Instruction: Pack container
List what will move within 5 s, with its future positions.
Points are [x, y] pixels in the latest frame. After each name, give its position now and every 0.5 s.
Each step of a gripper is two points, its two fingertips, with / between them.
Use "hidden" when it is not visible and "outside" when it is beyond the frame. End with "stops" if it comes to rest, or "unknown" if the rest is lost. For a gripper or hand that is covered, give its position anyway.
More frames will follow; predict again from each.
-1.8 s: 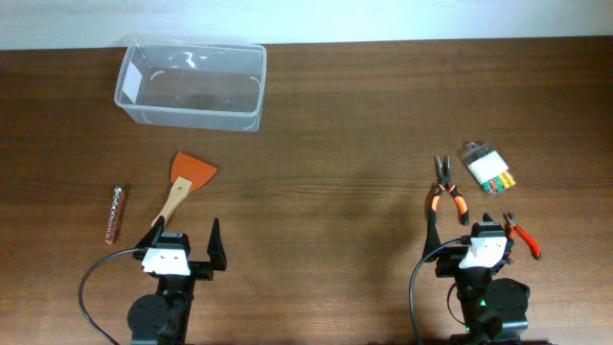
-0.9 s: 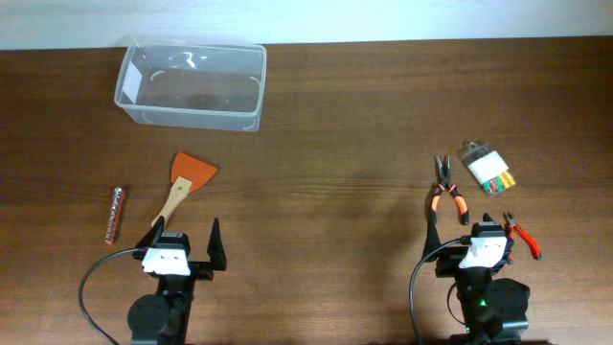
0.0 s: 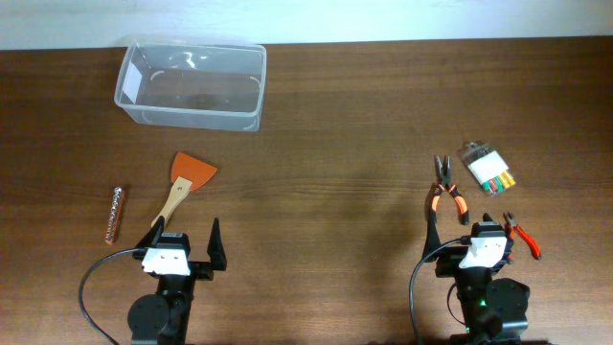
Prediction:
clear plastic container: [192, 85] [192, 85] [192, 85] [192, 85] [192, 85] [192, 85] [192, 85] [192, 85] [226, 92] [261, 103] [285, 113]
robot's left gripper: [164, 218]/[215, 219] [157, 215]/[210, 215] [161, 221]/[214, 223] [163, 184]/[217, 187] [181, 72]/[221, 81] [219, 68]/[222, 69] [252, 93]/[252, 93] [258, 99]/[258, 99] [308, 108]/[308, 108] [333, 117]/[333, 117] [358, 137]/[358, 137]
robot's right gripper: [431, 218]/[482, 216] [431, 218]/[481, 216] [413, 214]/[458, 210] [408, 163]/[455, 162] [429, 144]/[429, 144] [429, 146]/[429, 146] [431, 153]/[431, 153] stops

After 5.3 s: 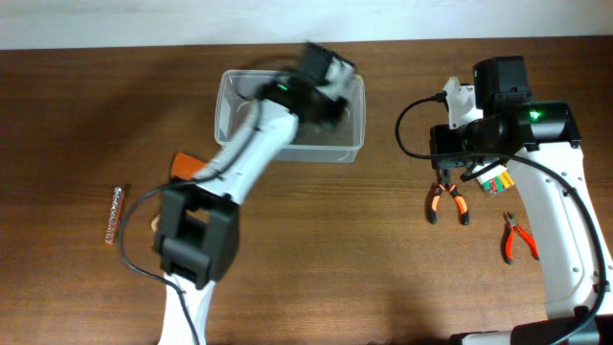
clear plastic container: [290, 115] [290, 115] [290, 115] [290, 115] [290, 115] [291, 114] [291, 114] [291, 114] [291, 119] [291, 126] [290, 132]
robot's left gripper: [330, 103]/[330, 104] [200, 65]/[212, 65] [96, 67]/[111, 64] stops
robot's right gripper: [433, 152]/[433, 152] [432, 128]/[437, 127] [349, 103]/[349, 103] [286, 133]/[287, 131] [279, 139]/[280, 138] [282, 143]/[283, 142] [280, 126]/[280, 126] [287, 120]/[287, 120] [298, 126]/[298, 126] [304, 147]/[304, 147] [316, 171]/[317, 171]

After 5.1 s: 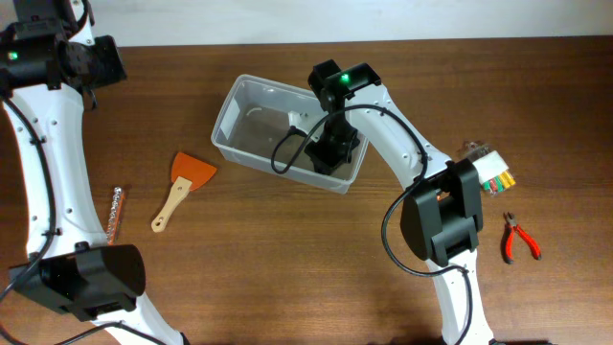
clear plastic container: [290, 133] [309, 139] [322, 143] [324, 143] [326, 144] [327, 144] [326, 144] [312, 141] [301, 141] stops
robot's left gripper: [97, 70]/[111, 67] [96, 69]/[111, 65] [118, 67]/[133, 65] [188, 77]/[201, 82] [213, 97]/[224, 102] [223, 111]/[233, 115] [223, 113]/[233, 117] [223, 113]/[233, 117] [226, 121]/[234, 124] [252, 154]/[254, 156] [250, 165]/[253, 166]
robot's right gripper: [319, 175]/[319, 175] [350, 167]/[350, 167] [386, 141]/[386, 141] [373, 97]/[373, 97] [440, 108]/[440, 108] [418, 146]/[418, 146] [405, 138]/[405, 138] [391, 126]/[392, 126] [378, 123]/[378, 123] [402, 129]/[402, 129] [402, 132]/[402, 132]

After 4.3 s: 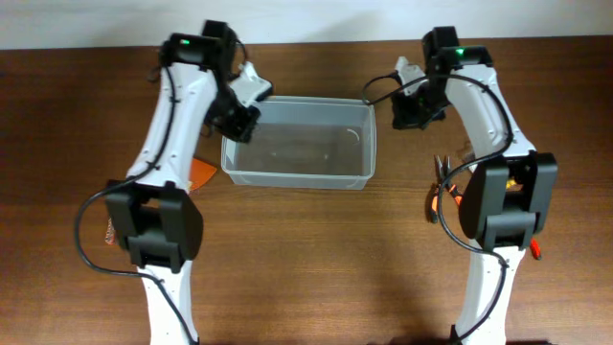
robot's left gripper: [247, 140]/[250, 141] [248, 161]/[251, 162] [253, 167]/[255, 168] [250, 174]/[253, 175] [246, 108]/[252, 112] [147, 94]/[180, 99] [117, 98]/[176, 105] [101, 137]/[167, 144] [128, 194]/[181, 191] [129, 189]/[181, 186] [129, 189]/[181, 186]
robot's right gripper: [396, 126]/[396, 126] [402, 131]/[402, 131] [402, 133]/[402, 133] [402, 133]/[402, 133] [420, 84]/[435, 82] [501, 86]/[558, 93] [492, 190]/[553, 203] [477, 206]/[533, 219] [455, 212]/[505, 222] [423, 191]/[466, 197] [416, 185]/[457, 192]

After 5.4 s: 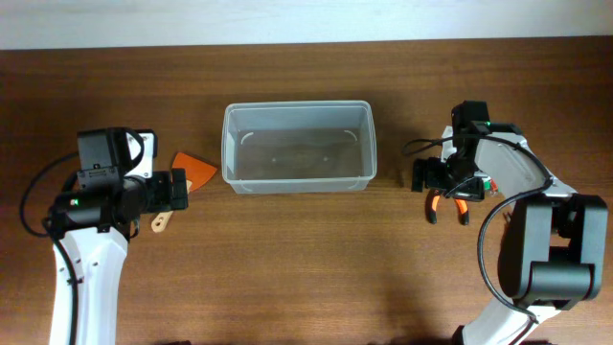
orange and black needle-nose pliers: [447, 191] [447, 191] [447, 191] [443, 190] [440, 185] [441, 181] [451, 149] [373, 134] [313, 136] [309, 164] [306, 178]
robot's right gripper: [414, 190]/[455, 197] [410, 197]/[451, 204] [406, 200]/[446, 207] [418, 200]/[432, 202] [424, 199]/[426, 200] [424, 197]/[425, 197] [435, 159]/[436, 159] [362, 143]/[363, 142] [321, 158]/[321, 158] [316, 187]/[326, 167] [342, 115]/[368, 91]

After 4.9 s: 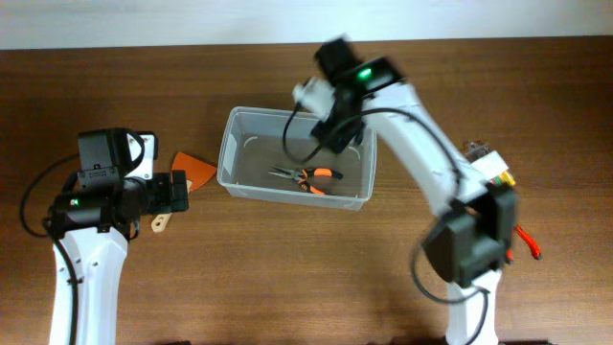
clear pack of multicolored tools: [488, 169] [488, 169] [488, 169] [488, 169] [488, 169] [489, 169] [490, 168] [491, 167] [492, 167] [487, 165] [454, 161]
robot's right gripper: [324, 145]/[342, 123] [482, 109]/[538, 100] [485, 147]/[526, 138] [474, 160]/[509, 148] [469, 165]/[503, 153] [467, 171]/[501, 159] [467, 169]/[501, 158] [472, 165]/[498, 158] [473, 165]/[497, 158] [470, 163]/[493, 157] [434, 158]/[453, 150]

